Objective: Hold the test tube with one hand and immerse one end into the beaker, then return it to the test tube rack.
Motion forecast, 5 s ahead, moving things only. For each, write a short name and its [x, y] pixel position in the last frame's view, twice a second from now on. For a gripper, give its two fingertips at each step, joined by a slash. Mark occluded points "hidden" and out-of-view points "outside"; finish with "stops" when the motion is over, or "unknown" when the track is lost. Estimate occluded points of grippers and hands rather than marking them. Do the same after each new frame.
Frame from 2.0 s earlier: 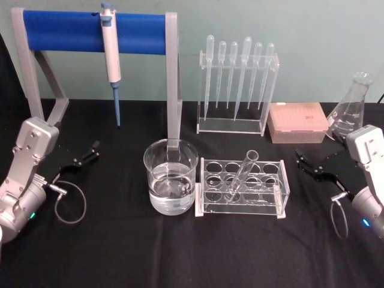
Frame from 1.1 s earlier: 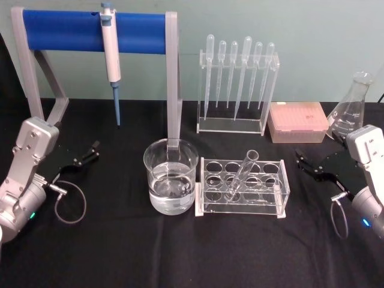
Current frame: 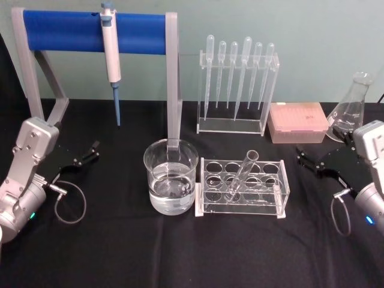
glass test tube: [242, 176] [242, 176] [242, 176] [242, 176] [242, 176] [242, 176] [242, 176] [241, 176] [241, 175] [240, 173] [240, 152]
robot's right gripper: [299, 151]/[333, 133] [300, 156]/[330, 134] [289, 195]/[306, 164] [273, 198]/[288, 165] [248, 195]/[266, 162] [234, 183]/[256, 151] [232, 184]/[254, 153] [235, 178]/[251, 157] [241, 171]/[247, 163] [241, 168]/[247, 160] [241, 139]/[246, 131]

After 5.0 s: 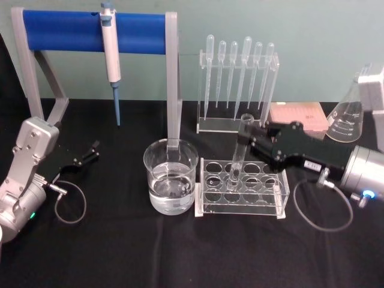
glass test tube: [240, 152] [241, 127] [242, 124] stops
robot's right gripper: [241, 139]/[246, 131] [242, 108]/[248, 101] [243, 103]/[249, 96] stops

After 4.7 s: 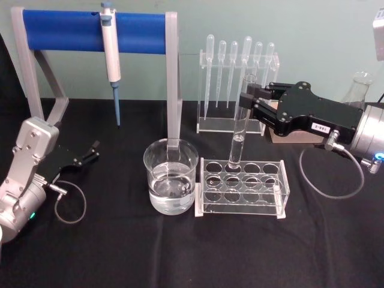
glass test tube: [242, 122] [242, 122] [242, 122] [237, 120] [211, 109] [186, 112] [177, 126] [175, 141] [176, 152] [177, 157] [178, 160]
robot's right gripper: [243, 102]/[249, 94] [243, 102]/[249, 94] [243, 102]/[249, 94] [241, 102]/[247, 94] [212, 88]/[218, 80] [181, 90]/[187, 82] [174, 108]/[180, 101] [172, 125]/[178, 117] [174, 136]/[180, 128] [174, 146]/[180, 138] [176, 149]/[181, 141]

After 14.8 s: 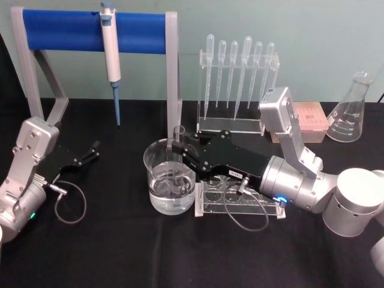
glass test tube: [178, 162] [178, 162] [178, 162] [178, 162] [178, 156] [180, 134] [193, 108] [219, 116] [247, 132] [246, 147] [244, 151]
robot's right gripper: [175, 148]/[181, 140] [175, 148]/[181, 140] [175, 148]/[181, 140] [175, 148]/[181, 140] [176, 144]/[181, 136] [178, 118]/[184, 109] [190, 89]/[197, 80] [236, 96]/[242, 86] [257, 115]/[263, 107] [247, 132]/[253, 124] [245, 135]/[251, 128]

